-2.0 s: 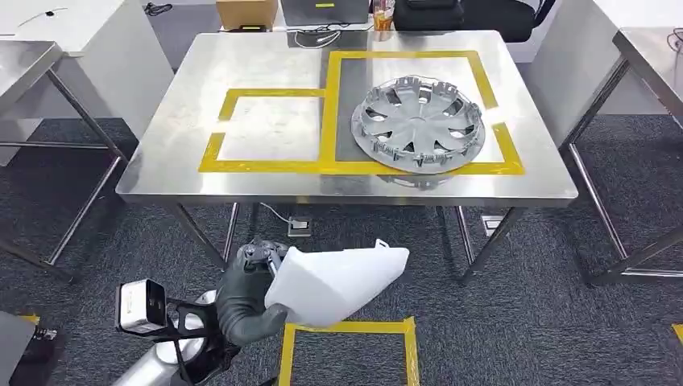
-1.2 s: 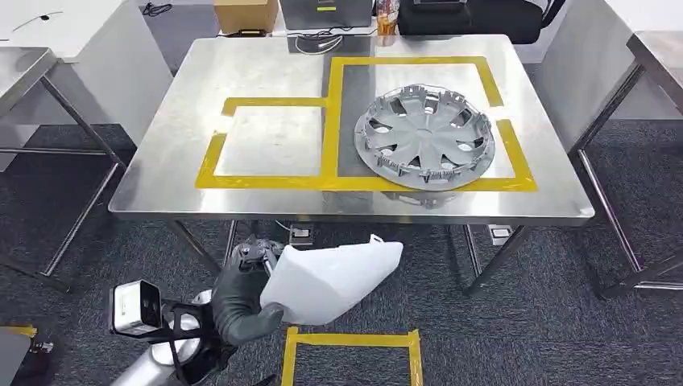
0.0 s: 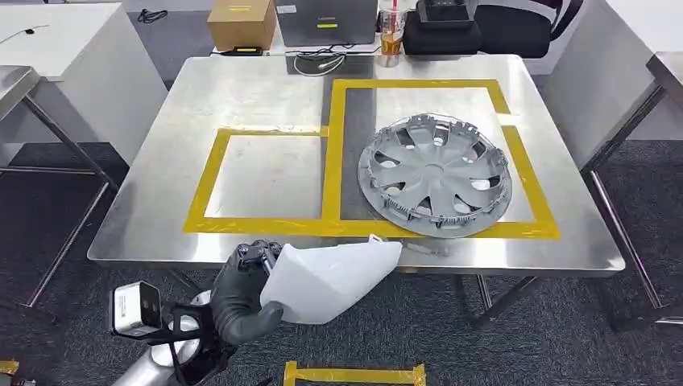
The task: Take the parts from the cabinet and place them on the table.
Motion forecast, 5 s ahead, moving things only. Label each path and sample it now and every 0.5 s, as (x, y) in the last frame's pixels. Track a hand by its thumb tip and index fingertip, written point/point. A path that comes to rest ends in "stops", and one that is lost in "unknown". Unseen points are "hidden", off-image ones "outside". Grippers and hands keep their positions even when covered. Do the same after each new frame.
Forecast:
white plastic mirror cover: (328, 278) (339, 283) (370, 279) (385, 249) (380, 219) (363, 200) (336, 192) (311, 187) (294, 188) (281, 183) (298, 189)
left five-fingered robot hand: (279, 309)/(284, 272) (297, 318)/(299, 283) (351, 318)/(348, 292) (398, 285)/(396, 265) (404, 249)/(405, 231) (391, 224)/(392, 208) (367, 214)/(368, 197) (343, 206)/(344, 189) (325, 203)/(327, 185) (315, 193)/(316, 175) (311, 192)/(318, 161)

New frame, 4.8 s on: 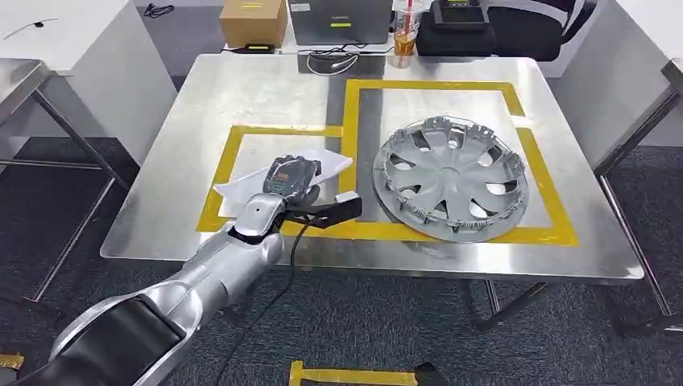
white plastic mirror cover: (284, 180) (320, 203) (318, 199) (328, 199) (319, 197) (315, 196) (321, 196) (323, 193) (324, 190) (326, 180) (321, 166)
left five-fingered robot hand: (317, 190)/(318, 172) (301, 196)/(318, 145) (306, 178)/(334, 140) (293, 157)/(349, 118) (237, 255)/(323, 189) (212, 300)/(293, 237) (206, 303)/(289, 245) (205, 302)/(289, 245) (204, 301)/(289, 244) (204, 304)/(291, 247) (207, 305)/(295, 248)

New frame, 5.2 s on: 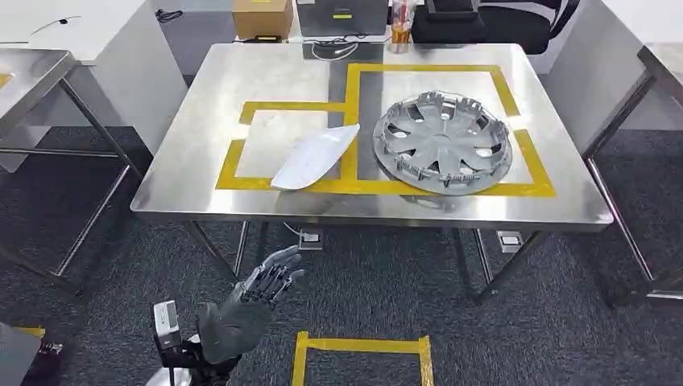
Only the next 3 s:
white plastic mirror cover: (315, 158) (320, 136) (311, 110) (316, 86) (314, 70) (313, 56) (319, 43)
left five-fingered robot hand: (208, 305)/(297, 248) (204, 303)/(292, 244) (207, 300)/(296, 242) (206, 296)/(296, 237) (223, 298)/(298, 245) (228, 321)/(276, 278) (219, 353)/(237, 323)

